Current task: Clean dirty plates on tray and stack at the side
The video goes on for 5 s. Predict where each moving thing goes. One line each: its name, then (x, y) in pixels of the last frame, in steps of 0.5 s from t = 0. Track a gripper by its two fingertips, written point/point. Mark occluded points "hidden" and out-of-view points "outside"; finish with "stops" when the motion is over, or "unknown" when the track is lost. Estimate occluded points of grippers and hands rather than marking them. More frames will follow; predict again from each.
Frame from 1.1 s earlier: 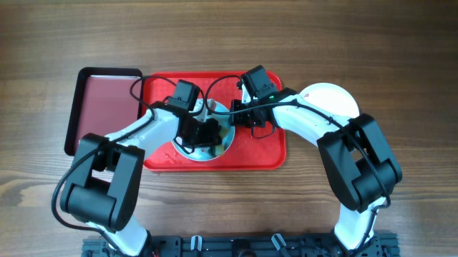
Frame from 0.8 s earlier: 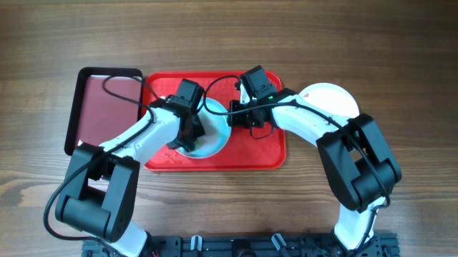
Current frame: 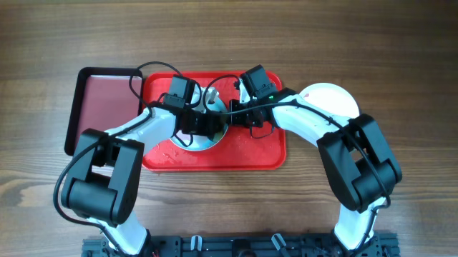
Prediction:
light blue plate: (198, 121) (196, 126) (197, 128) (197, 126) (198, 127) (198, 131) (196, 128) (197, 128) (208, 121) (225, 101) (232, 83)
green and yellow sponge: (218, 125) (192, 122) (191, 128) (195, 120) (200, 118) (210, 136) (194, 121) (167, 102) (157, 99) (162, 104) (166, 104)
robot's left gripper: (221, 127)/(221, 127) (174, 124)/(174, 124) (206, 129)/(206, 129) (185, 130)/(185, 130) (199, 114)/(199, 114) (211, 137)/(211, 137) (185, 116)/(185, 116) (189, 95)/(189, 95) (159, 99)/(159, 99) (164, 102)/(164, 101) (166, 102)/(166, 102)
robot's right gripper: (227, 121)/(227, 121) (224, 123)/(225, 123) (227, 121)/(227, 121) (225, 122)/(226, 122) (227, 122)/(227, 122) (227, 121)/(227, 121) (226, 121)/(226, 121) (227, 124)/(227, 124) (229, 127)/(230, 127) (266, 98)/(266, 98) (253, 77)/(253, 77)

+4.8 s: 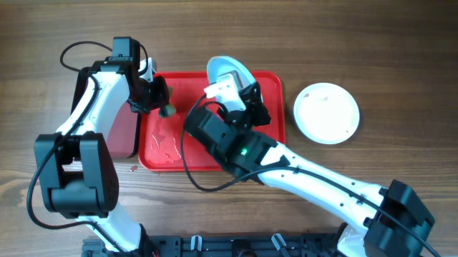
light blue plate: (233, 84) (230, 81) (252, 91) (286, 85) (306, 99) (326, 113) stops
green and yellow sponge: (166, 104) (165, 105) (165, 105) (165, 105) (137, 104) (109, 102) (104, 117) stops
robot's left gripper: (167, 102)/(167, 102) (166, 102)/(166, 102) (166, 102)/(166, 102) (166, 102)/(166, 102) (166, 102)/(166, 102) (111, 97)/(111, 97) (92, 110)/(115, 101) (102, 84)/(137, 72) stops
robot's right gripper: (257, 84)/(258, 84) (250, 77)/(250, 77) (250, 92)/(250, 92) (325, 86)/(325, 86) (355, 125)/(361, 129) (293, 94)/(318, 99) (276, 101)/(301, 104) (308, 82)/(349, 79) (325, 94)/(372, 83) (308, 137)/(344, 129) (309, 136)/(344, 129)

